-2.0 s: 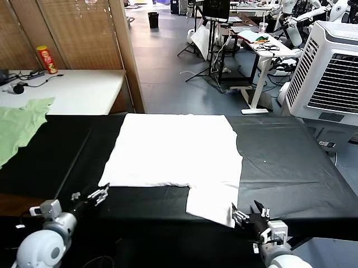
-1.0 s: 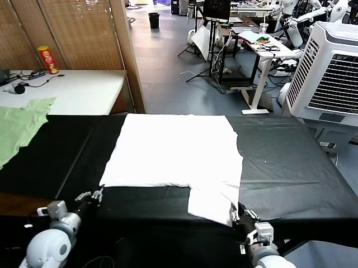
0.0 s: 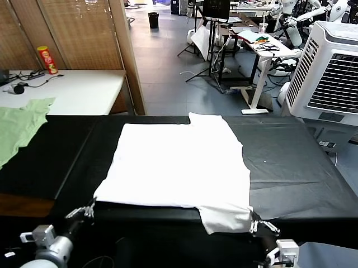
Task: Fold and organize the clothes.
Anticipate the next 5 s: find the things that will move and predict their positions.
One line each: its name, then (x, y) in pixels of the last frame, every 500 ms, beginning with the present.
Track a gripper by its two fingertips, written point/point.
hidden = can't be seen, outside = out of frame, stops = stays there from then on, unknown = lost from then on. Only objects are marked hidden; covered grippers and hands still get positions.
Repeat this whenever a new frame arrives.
white T-shirt: (182, 169) (182, 156) (179, 151) (179, 150) (178, 150) (178, 154) (177, 166) (176, 176) stops
robot's left gripper: (97, 196)/(99, 196) (104, 166)/(106, 166) (104, 155)/(106, 155) (103, 154)/(112, 154) (99, 168)/(118, 167) (107, 173)/(111, 173) (103, 191)/(105, 191) (94, 210)/(96, 210) (75, 200)/(100, 199) (91, 144)/(111, 143) (107, 141)/(124, 139)
robot's right gripper: (252, 201)/(250, 200) (242, 162)/(240, 162) (232, 152)/(230, 152) (239, 156)/(224, 157) (244, 172)/(229, 173) (240, 177)/(238, 177) (245, 198)/(243, 199) (252, 212)/(241, 213) (265, 185)/(241, 187) (246, 132)/(226, 133) (231, 130)/(215, 131)

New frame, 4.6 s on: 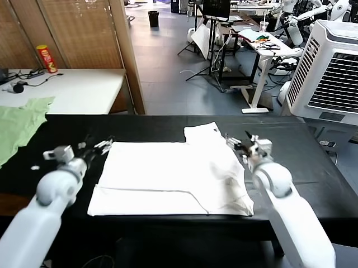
white T-shirt: (175, 177) (175, 177) (175, 177) (175, 177) (171, 174) (170, 180) (169, 187) stops
robot's left gripper: (96, 139)/(115, 137) (108, 142)/(125, 141) (111, 144)/(125, 143) (119, 143)/(120, 143) (110, 138)/(111, 138) (102, 155)/(103, 155) (98, 181)/(100, 181) (94, 186)/(106, 187) (92, 172)/(112, 170) (96, 170)/(113, 167) (104, 169)/(106, 169)
robot's right gripper: (242, 128)/(223, 130) (231, 131)/(214, 131) (224, 135)/(216, 135) (220, 134)/(219, 134) (227, 128)/(226, 128) (234, 154)/(233, 154) (232, 178)/(230, 178) (244, 176)/(229, 180) (247, 156)/(228, 157) (237, 161)/(224, 161) (233, 163)/(231, 162)

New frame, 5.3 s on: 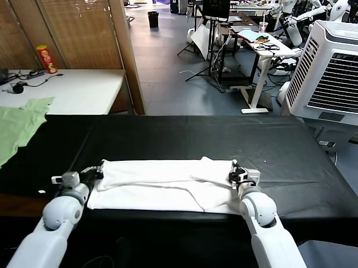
white T-shirt: (169, 186) (169, 186) (169, 186) (165, 186) (145, 184) (138, 183) (148, 183) (158, 184) (159, 184) (162, 183) (167, 182)
robot's left gripper: (104, 163)/(106, 163) (88, 157)/(106, 156) (93, 172)/(112, 170) (101, 183)/(113, 181) (98, 178)/(100, 178) (63, 169)/(66, 170) (132, 170)/(134, 170) (179, 167)/(181, 168) (185, 175)/(197, 175) (145, 169)/(166, 171) (126, 172)/(147, 173)
robot's right gripper: (234, 164)/(231, 164) (249, 164)/(229, 164) (251, 166)/(230, 166) (251, 165)/(230, 165) (253, 164)/(233, 164) (260, 167)/(239, 166) (265, 173)/(243, 172) (264, 175)/(242, 173) (247, 170)/(226, 171) (207, 167)/(188, 173) (217, 159)/(197, 163)

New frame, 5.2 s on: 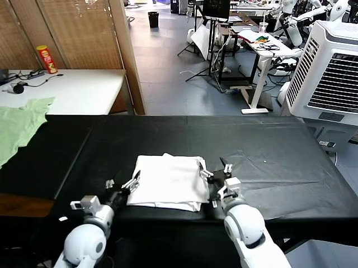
white T-shirt: (169, 182) (169, 182) (169, 182) (143, 180) (124, 177) (119, 173) (126, 174) (136, 177) (147, 177) (161, 173) (173, 171)
robot's left gripper: (123, 173)/(143, 172) (130, 178)/(146, 175) (137, 179)/(147, 175) (126, 174)/(128, 174) (69, 149)/(72, 149) (115, 154)/(118, 155) (154, 156)/(172, 162) (138, 154)/(160, 161) (122, 157)/(145, 162) (104, 162)/(128, 165) (97, 169)/(121, 170)
robot's right gripper: (220, 159)/(199, 162) (219, 160)/(199, 163) (223, 161)/(203, 164) (231, 162)/(210, 164) (233, 162)/(212, 164) (229, 169)/(209, 172) (209, 182)/(189, 185) (193, 175)/(175, 176) (176, 170)/(170, 170) (196, 162)/(195, 162) (230, 160)/(211, 162)

